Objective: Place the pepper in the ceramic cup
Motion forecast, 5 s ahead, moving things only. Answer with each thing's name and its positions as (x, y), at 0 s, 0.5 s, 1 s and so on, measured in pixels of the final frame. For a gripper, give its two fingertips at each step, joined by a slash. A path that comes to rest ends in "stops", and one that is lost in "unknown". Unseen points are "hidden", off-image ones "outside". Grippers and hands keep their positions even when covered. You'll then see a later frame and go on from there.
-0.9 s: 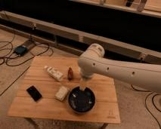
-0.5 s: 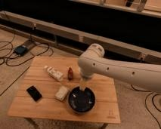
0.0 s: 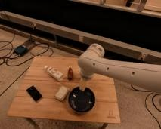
robot's right gripper: (88, 73)/(83, 91) (88, 73)/(83, 91) (88, 73)/(83, 91) (86, 71)/(81, 88) (74, 67)/(71, 83) (68, 66)/(65, 81) (68, 65)/(64, 78) (72, 66)/(68, 78) (73, 68)/(68, 80) (72, 71)/(67, 83) (72, 73)/(68, 83)

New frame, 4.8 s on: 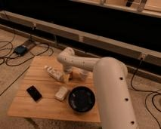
red pepper: (70, 74) (70, 75) (69, 73) (66, 67) (69, 58) (76, 58) (80, 60) (81, 62) (82, 65) (83, 69) (84, 71)
robot's right gripper: (72, 72)/(67, 83) (71, 76)/(69, 81) (68, 75)/(68, 76) (65, 70)/(64, 70) (67, 61)/(67, 62) (74, 60)/(73, 60) (78, 61)/(78, 62) (80, 64)/(79, 66) (83, 63)/(77, 72) (84, 62)/(77, 73) (84, 62)/(77, 72)

